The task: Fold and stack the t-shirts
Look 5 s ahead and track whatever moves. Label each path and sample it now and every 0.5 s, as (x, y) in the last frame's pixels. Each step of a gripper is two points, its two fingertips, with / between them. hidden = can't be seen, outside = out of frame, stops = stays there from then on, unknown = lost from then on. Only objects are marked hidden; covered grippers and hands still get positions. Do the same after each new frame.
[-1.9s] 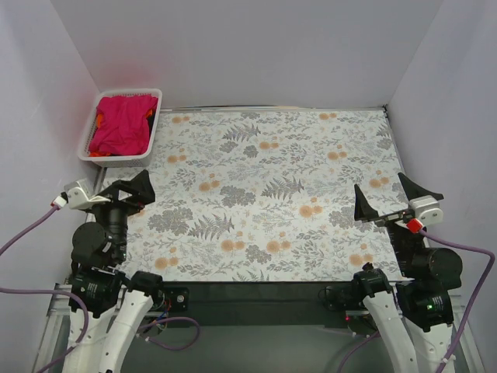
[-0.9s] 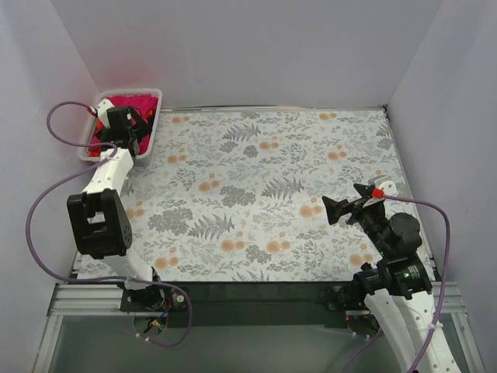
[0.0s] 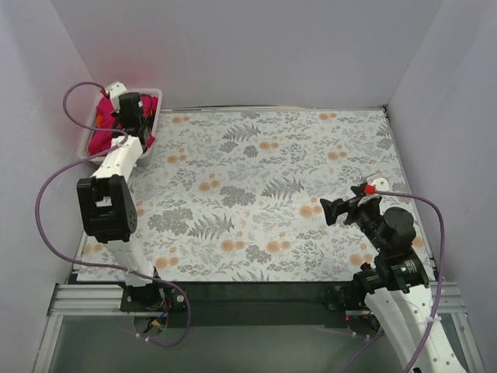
magenta t-shirt: (123, 125) (243, 128) (280, 167) (283, 198) (283, 198) (283, 197) (283, 197) (285, 197) (288, 198) (295, 193) (296, 191)
robot's left gripper: (132, 122)/(135, 120) (239, 72)/(243, 71) (257, 137)/(261, 137) (215, 173)/(239, 167) (273, 222)/(294, 233) (279, 226)/(294, 235) (275, 226)/(278, 227) (265, 219)/(268, 219) (250, 215)/(253, 215) (227, 213)/(230, 213) (222, 217)/(225, 217)
robot's right gripper: (321, 198)/(349, 187) (325, 193)/(354, 182) (330, 190)/(361, 178) (318, 197)/(343, 191) (323, 206)/(344, 207) (325, 212)/(343, 214) (314, 219)/(323, 220) (305, 228)/(314, 227) (315, 224)/(316, 224) (340, 150)/(341, 150) (340, 142)/(353, 144)

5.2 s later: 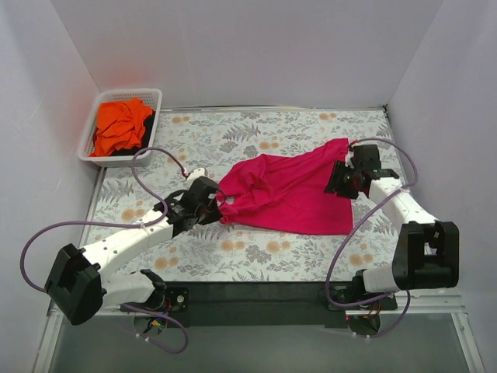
magenta t-shirt: (293, 193) (281, 197) (276, 200) (276, 198) (282, 192) (293, 186) stops
robot's left gripper: (218, 214)/(221, 213) (191, 228)/(201, 214) (203, 212)/(222, 200) (217, 208)/(225, 205) (206, 185)/(211, 182) (208, 187)/(228, 179) (221, 204)/(241, 205) (223, 206)/(236, 209) (225, 204)/(228, 204) (208, 200)/(211, 200) (209, 200)/(212, 199)
robot's right gripper: (325, 190)/(336, 193) (321, 207)/(332, 211) (311, 211)/(320, 214) (311, 212)/(319, 215) (338, 192)/(345, 195) (329, 188)/(339, 191) (323, 205)/(335, 208) (324, 205)/(335, 207) (330, 208)/(343, 211) (348, 212)/(362, 218) (353, 221)/(363, 228)

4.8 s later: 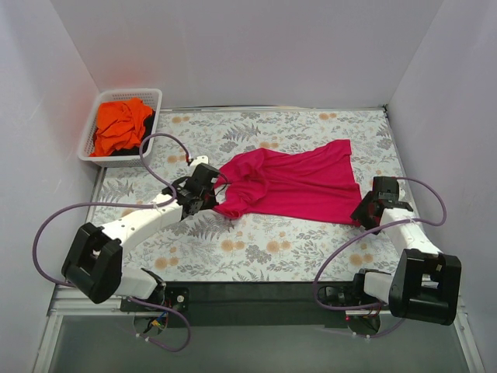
magenta t-shirt: (294, 183) (294, 183) (294, 183) (294, 134) (268, 106) (257, 131) (275, 101) (259, 114) (250, 167) (241, 164) (230, 146)
robot's left gripper: (208, 201)/(211, 200) (209, 199)/(212, 199) (201, 193)/(204, 192) (172, 95)/(175, 92) (126, 34)/(129, 32) (118, 1)/outside (169, 25)/(172, 23) (151, 76)/(154, 74) (166, 194)/(168, 192) (158, 189)/(160, 187) (125, 106)/(128, 103)
robot's right gripper: (355, 220)/(366, 228) (352, 218)/(360, 226) (356, 219)/(357, 220) (394, 107)/(395, 108) (424, 72)/(425, 73) (406, 52)/(408, 52) (377, 51)/(378, 52) (371, 102)/(372, 102) (337, 189)/(338, 190) (343, 193)/(344, 193) (376, 121)/(377, 121)

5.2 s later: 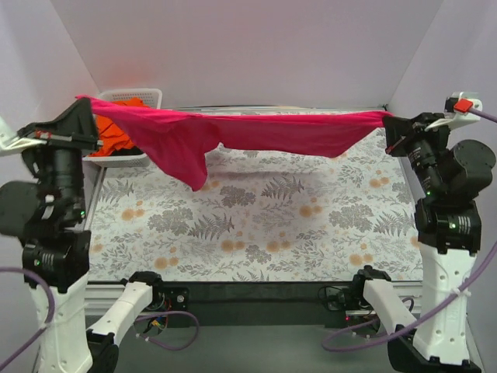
magenta t-shirt: (225, 138) (236, 187) (263, 212) (267, 211) (272, 205) (276, 200) (277, 197) (278, 204) (277, 207) stops
robot's left gripper: (82, 96)/(86, 93) (84, 65)/(88, 64) (184, 119)/(187, 118) (197, 133)/(199, 132) (205, 120)/(207, 119) (210, 124)/(211, 123) (206, 129)/(208, 127) (208, 150)/(209, 148) (206, 164)/(208, 162) (206, 167)/(207, 165) (209, 188)/(212, 183)
robot's right gripper: (387, 115)/(388, 115) (398, 116)/(399, 116) (350, 149)/(350, 149) (345, 153)/(345, 153) (355, 135)/(356, 135) (358, 138)/(358, 138) (357, 136)/(358, 136) (355, 153)/(356, 153) (355, 162)/(356, 162) stops

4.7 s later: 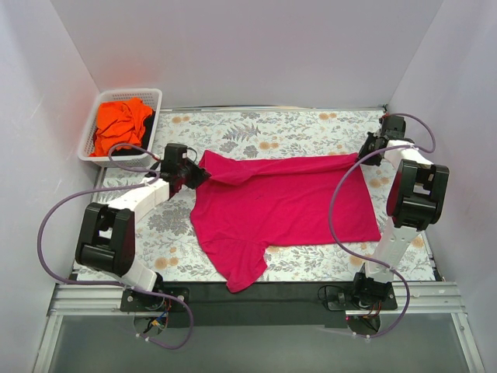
robot's left gripper: (209, 176)/(210, 174) (205, 196)/(214, 183) (197, 163)/(211, 151) (202, 161)/(214, 153) (199, 158)/(202, 156) (195, 160)/(205, 153) (202, 156)/(216, 148) (206, 183)/(219, 176) (205, 190)/(215, 185) (206, 193)/(214, 188) (206, 193)/(213, 189)
robot's right gripper: (357, 161)/(358, 161) (355, 162)/(360, 165) (355, 153)/(364, 157) (347, 149)/(355, 152) (348, 156)/(354, 160) (353, 154)/(358, 158) (352, 160)/(358, 164) (306, 167)/(311, 169) (252, 179)/(256, 179) (241, 185)/(246, 185) (241, 185)/(242, 185)

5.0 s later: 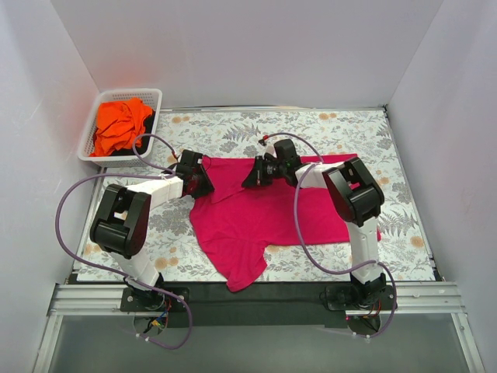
robot's left gripper: (206, 193)/(213, 189) (205, 193)/(213, 189) (207, 192)/(216, 187) (210, 195)/(217, 191) (211, 196)/(217, 193) (212, 197)/(215, 196) (210, 196)/(213, 194) (199, 194)/(213, 185) (196, 159)/(209, 152) (200, 161)/(205, 158) (195, 161)/(201, 157)
robot's right gripper: (241, 185)/(242, 185) (245, 185)/(248, 187) (247, 185)/(252, 186) (249, 182)/(254, 182) (247, 186)/(251, 185) (247, 186)/(248, 186) (250, 188)/(250, 188) (264, 178)/(271, 179) (334, 151)/(339, 154) (342, 161)/(347, 164) (351, 160)/(356, 163)

